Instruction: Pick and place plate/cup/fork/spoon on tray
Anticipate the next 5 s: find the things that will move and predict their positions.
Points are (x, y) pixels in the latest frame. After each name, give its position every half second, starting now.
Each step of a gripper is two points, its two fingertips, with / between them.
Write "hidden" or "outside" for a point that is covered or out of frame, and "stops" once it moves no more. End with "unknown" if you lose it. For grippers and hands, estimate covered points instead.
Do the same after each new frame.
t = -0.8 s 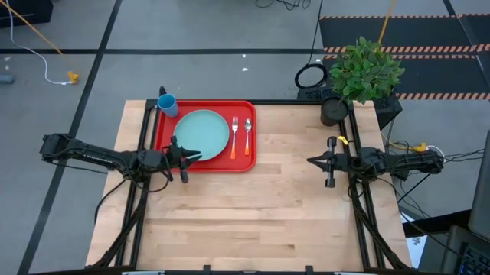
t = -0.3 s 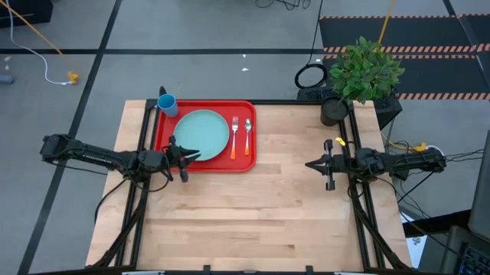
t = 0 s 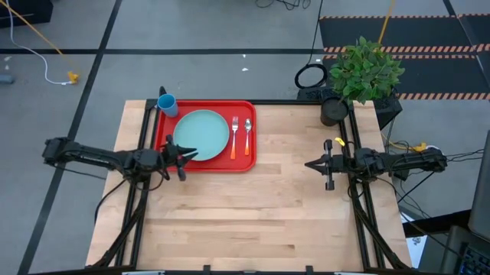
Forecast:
robot's left gripper: (197, 150)/(199, 153) (196, 152)/(197, 155) (198, 160)/(198, 164) (193, 160)/(193, 164) stops

